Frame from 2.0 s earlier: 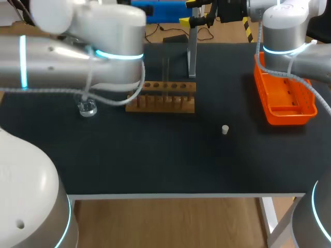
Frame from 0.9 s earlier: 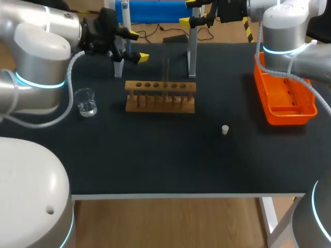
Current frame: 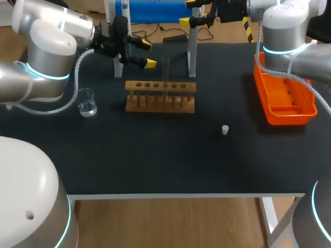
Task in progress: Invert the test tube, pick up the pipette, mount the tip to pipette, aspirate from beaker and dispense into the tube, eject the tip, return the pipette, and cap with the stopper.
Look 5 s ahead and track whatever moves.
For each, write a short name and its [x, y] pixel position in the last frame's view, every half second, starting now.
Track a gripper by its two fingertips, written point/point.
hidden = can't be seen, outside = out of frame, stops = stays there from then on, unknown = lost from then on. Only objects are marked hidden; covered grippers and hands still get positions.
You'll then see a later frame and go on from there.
robot's left gripper: [152, 48]/[156, 62] [163, 53]/[168, 68] [169, 60]/[176, 74] [171, 61]/[178, 77] [171, 63]/[177, 78] stops
robot's right gripper: [178, 21]/[184, 6] [178, 21]/[184, 6] [178, 21]/[184, 6] [178, 21]/[184, 6] [178, 21]/[184, 6] [178, 21]/[184, 6] [178, 21]/[184, 6] [198, 28]/[204, 12] [234, 64]/[238, 45] [250, 113]/[251, 92] [241, 128]/[242, 108]

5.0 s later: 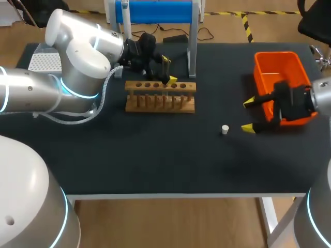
robot's right gripper: [241, 128]/[242, 108] [237, 131]/[238, 111] [237, 132]/[238, 112] [234, 137]/[237, 118] [229, 140]/[232, 121] [224, 141]/[229, 123] [222, 138]/[226, 123] [220, 135]/[224, 123] [220, 134]/[223, 125] stops

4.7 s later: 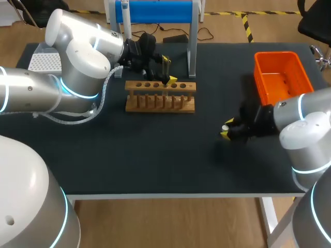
small white stopper: [225, 130] [225, 130] [225, 130] [225, 124] [225, 115] [224, 105] [233, 94] [238, 92] [223, 76] [199, 64] [175, 52]
robot's right gripper: [221, 135]/[225, 127] [221, 134]/[225, 126] [220, 134]/[224, 126] [220, 132]/[222, 129] [220, 129]/[222, 126] [218, 111]/[220, 107] [228, 97]/[230, 93] [234, 95]/[235, 91] [219, 79]/[220, 75] [180, 56]/[181, 52] [167, 53]/[167, 50]

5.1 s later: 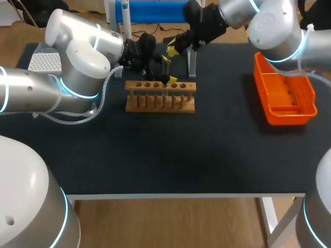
small white stopper: [171, 50] [168, 49] [167, 49] [166, 51] [165, 54] [165, 54] stops
robot's right gripper: [167, 53]/[167, 50] [165, 52]/[166, 49] [163, 53]/[164, 49] [162, 54]/[163, 51] [161, 57]/[162, 54] [160, 58]/[161, 55] [160, 59]/[161, 56] [161, 59]/[161, 56] [161, 60]/[162, 57] [161, 67]/[163, 55] [162, 66]/[165, 50]

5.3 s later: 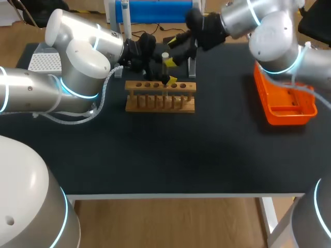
robot's right gripper: [164, 64]/[167, 48] [167, 64]/[168, 49] [167, 56]/[167, 52] [166, 53]/[166, 53] [165, 51]/[165, 51] [162, 51]/[162, 51] [159, 50]/[159, 50] [158, 51]/[158, 51] [160, 48]/[160, 48] [167, 39]/[167, 39] [199, 47]/[197, 37]

